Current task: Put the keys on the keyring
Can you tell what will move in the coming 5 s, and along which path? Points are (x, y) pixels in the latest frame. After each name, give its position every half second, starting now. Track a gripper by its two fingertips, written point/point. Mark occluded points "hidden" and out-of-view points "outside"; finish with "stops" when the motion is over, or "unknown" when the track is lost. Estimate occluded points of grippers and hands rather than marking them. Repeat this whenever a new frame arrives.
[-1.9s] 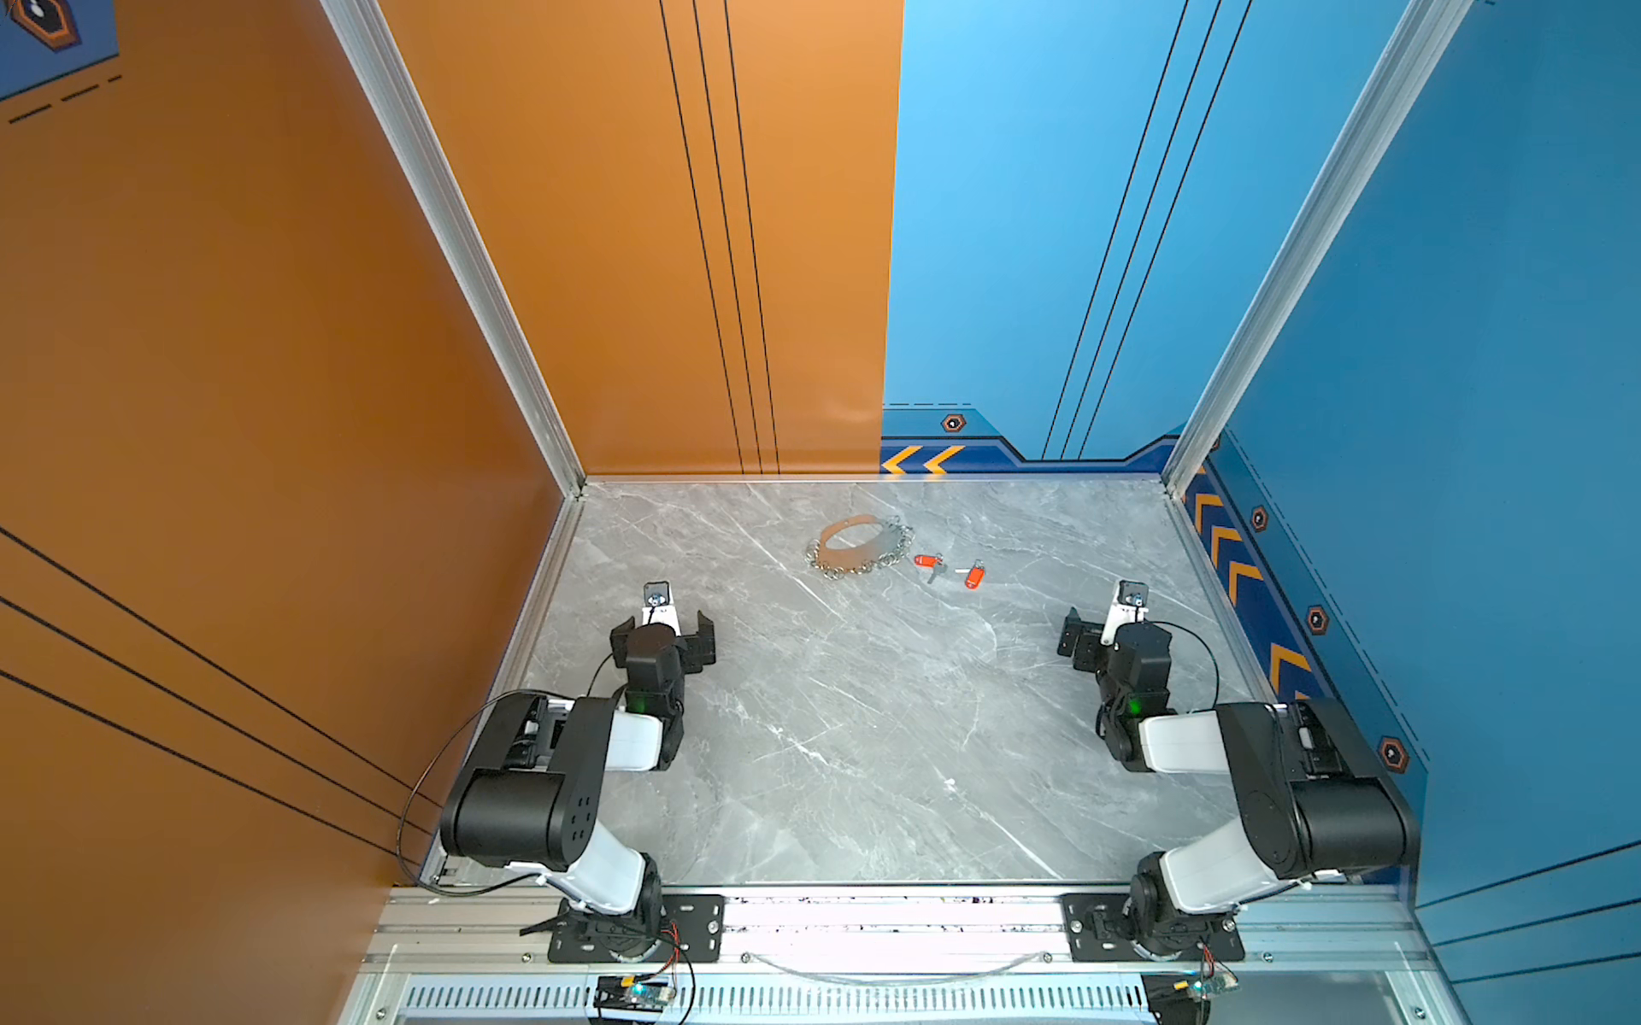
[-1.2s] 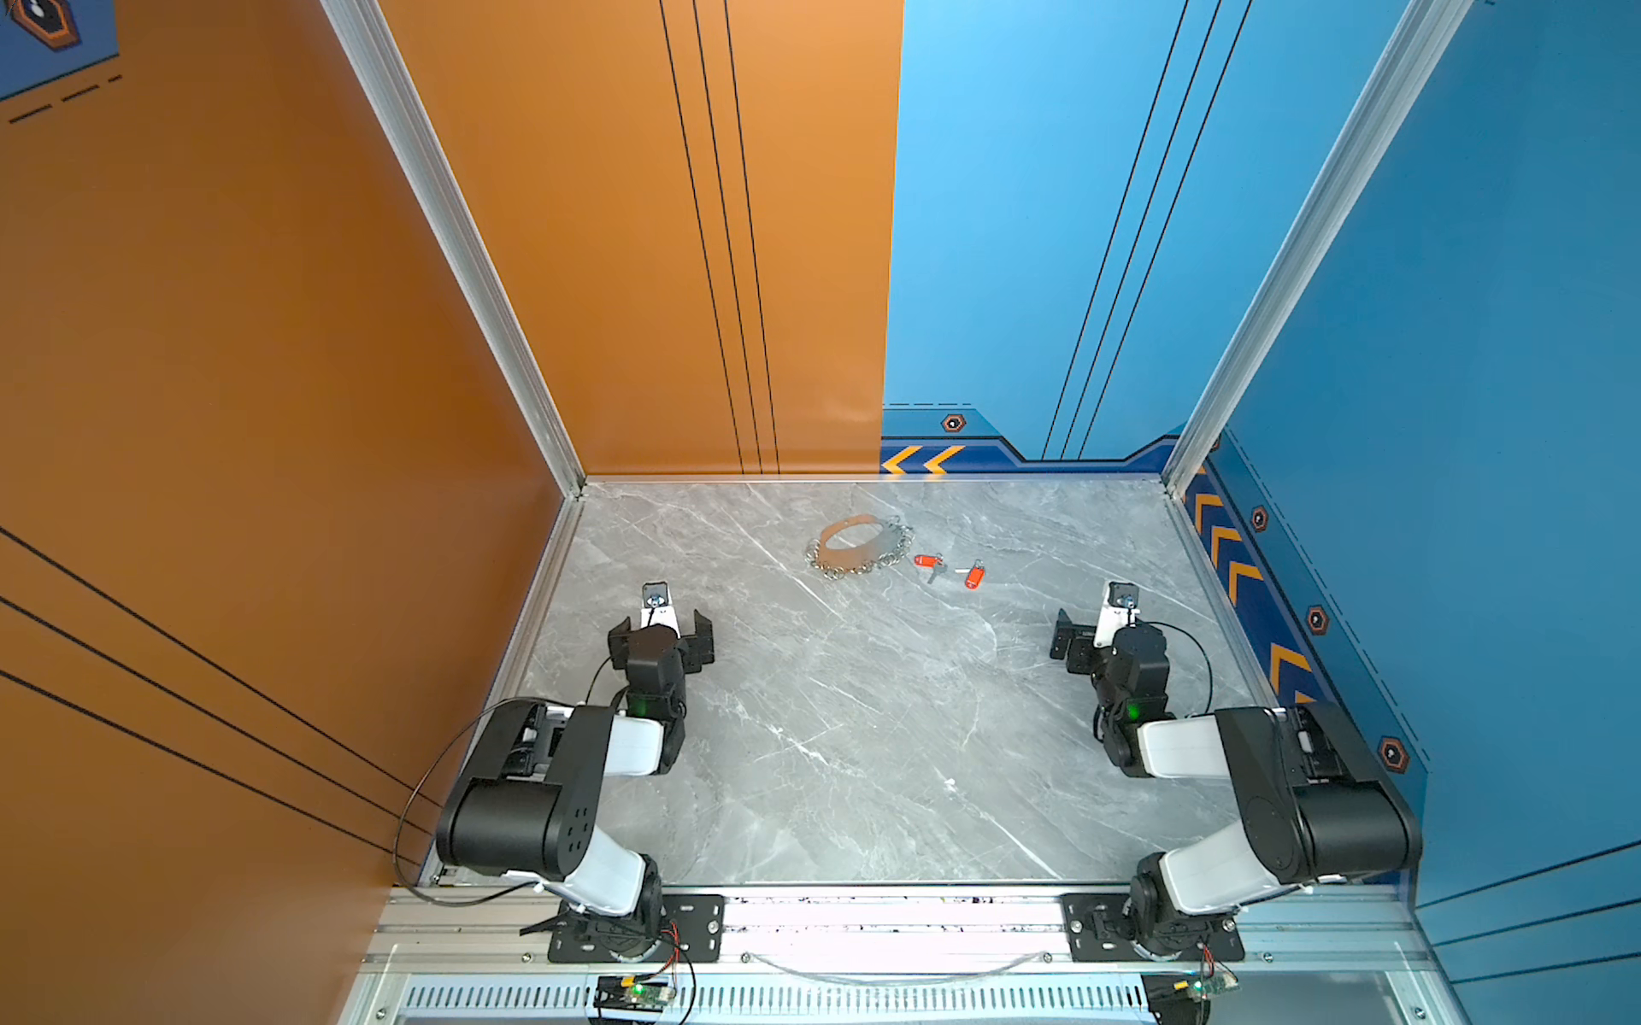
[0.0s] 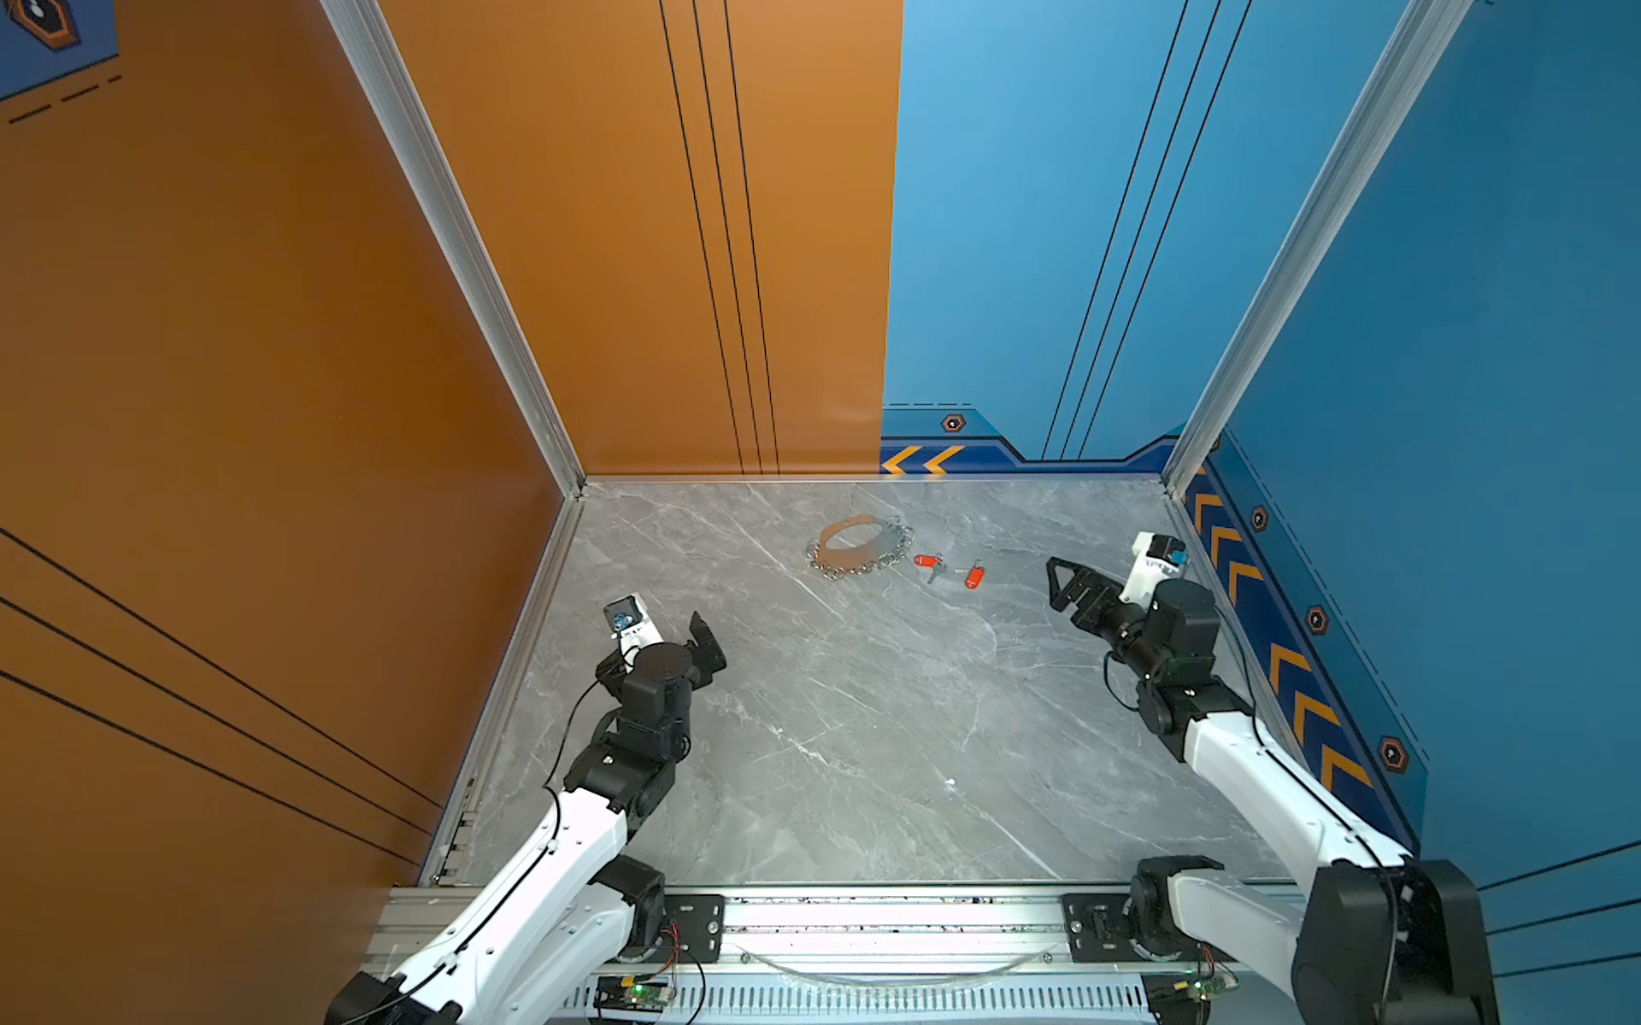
large metal keyring with small rings: (856, 543) (856, 543) (856, 543) (856, 543) (856, 543) (856, 543) (851, 574) (858, 655) (875, 712) (884, 735) (883, 738)
robot's left gripper: (633, 643)/(697, 617) (663, 646)/(727, 632) (665, 646)/(728, 633) (667, 647)/(730, 634) (668, 647)/(730, 634) (671, 648)/(733, 635) (680, 651)/(742, 640) (743, 636)/(797, 643) (845, 653)/(874, 685) (856, 667)/(872, 691) (874, 700)/(883, 719)
robot's right gripper: (1048, 560)/(1093, 580) (914, 543)/(953, 545) (855, 570)/(876, 564) (844, 567)/(859, 561) (845, 572)/(856, 566) (853, 567)/(856, 565) (855, 586)/(855, 586) (866, 653)/(867, 653) (893, 684)/(893, 684) (893, 703)/(894, 702) (896, 704)/(896, 704)

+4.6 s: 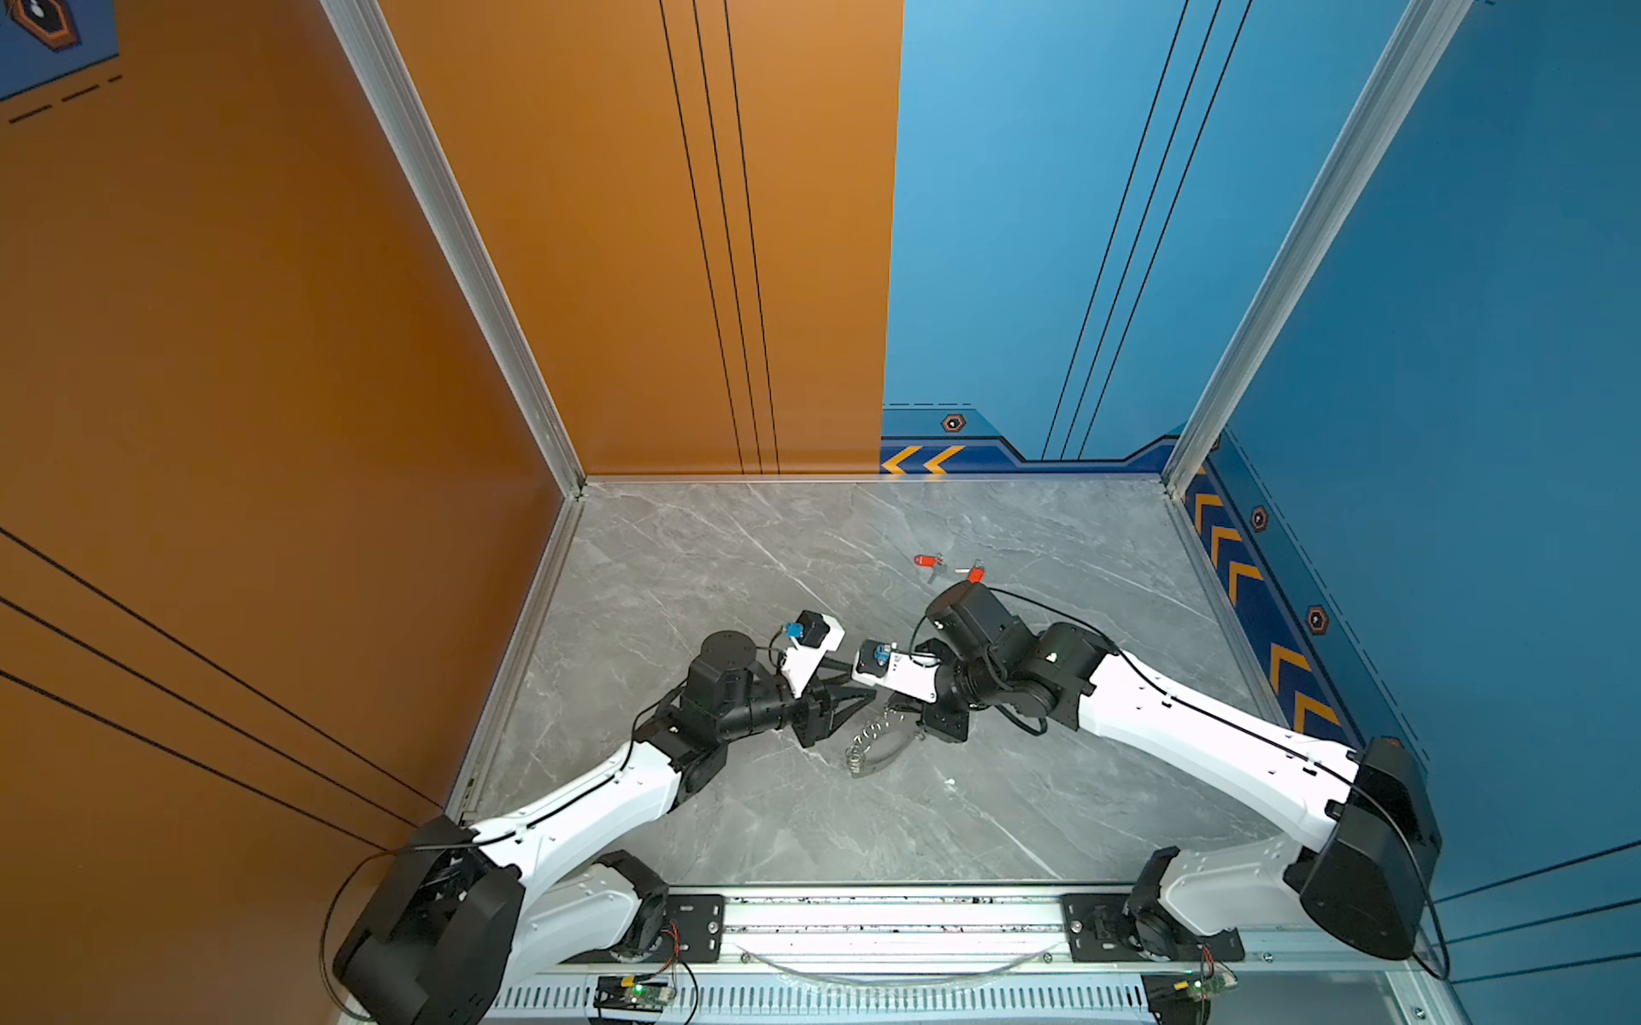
robot's left gripper: (860, 674)/(874, 695) (876, 703)/(885, 722) (888, 710)/(893, 720) (894, 719)/(895, 722) (896, 714)/(896, 714) (889, 711)/(889, 711) (884, 704)/(884, 704) (880, 705)/(880, 705) (885, 716)/(885, 717) stops
robot's right gripper: (893, 705)/(893, 704) (897, 703)/(897, 703) (895, 710)/(895, 710) (892, 714)/(892, 713) (901, 686)/(906, 671) (912, 659)/(923, 642) (895, 704)/(901, 682) (896, 705)/(902, 684) (897, 714)/(898, 702) (894, 721)/(895, 710) (893, 716)/(893, 716)

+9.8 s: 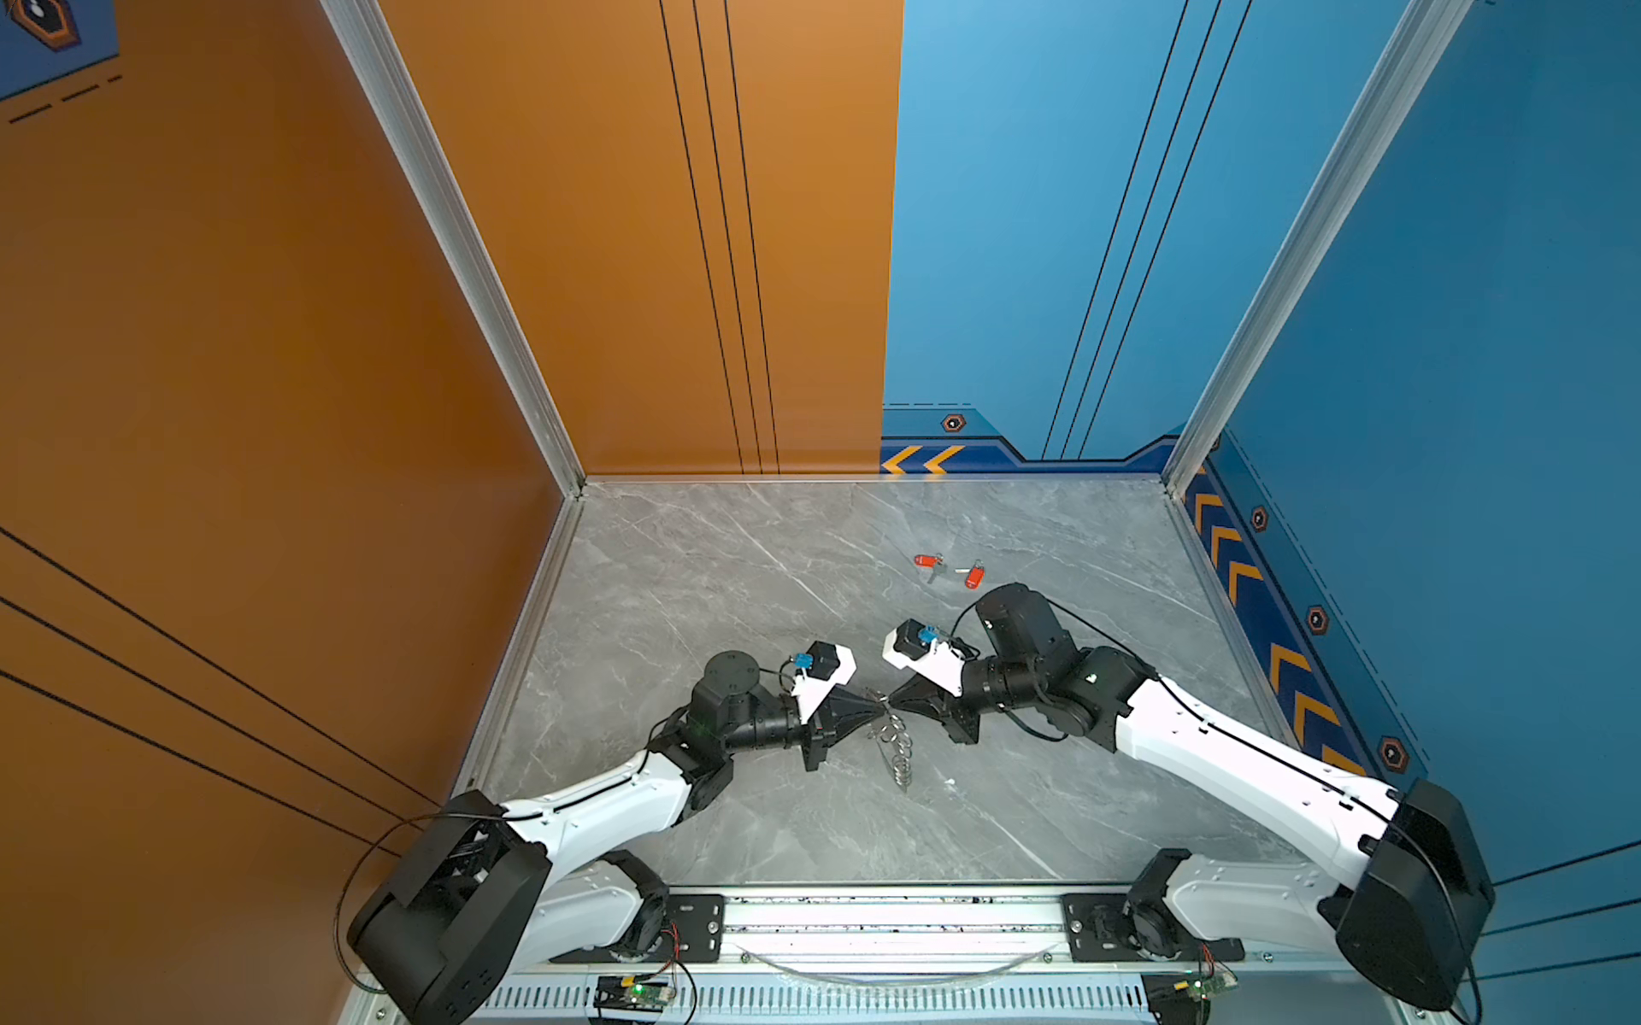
large metal keyring with small rings: (895, 743) (895, 750) (895, 751) (892, 756) (887, 756) (889, 756) (890, 756) (892, 756) (905, 771) (895, 774) (895, 781)
key with red tag: (969, 574) (969, 574) (969, 574) hidden (969, 574) (971, 576) (972, 584) hidden (938, 630) (913, 682) (907, 719)
robot's left gripper: (882, 709)/(882, 709) (883, 718)/(884, 718) (883, 719)/(883, 720) (882, 722)/(882, 722) (882, 724)/(882, 725) (882, 725)/(882, 726) (882, 725)/(882, 725) (883, 726)/(883, 726) (894, 735)/(894, 735) stops
robot's right gripper: (893, 702)/(893, 698) (946, 626)/(973, 602) (977, 553)/(1000, 552) (971, 567)/(990, 567) (969, 556)/(983, 556) (980, 560)/(985, 559) (985, 561)/(985, 561) (970, 581)/(970, 581) (934, 616)/(934, 616) (913, 664)/(913, 663) (901, 716)/(901, 716)

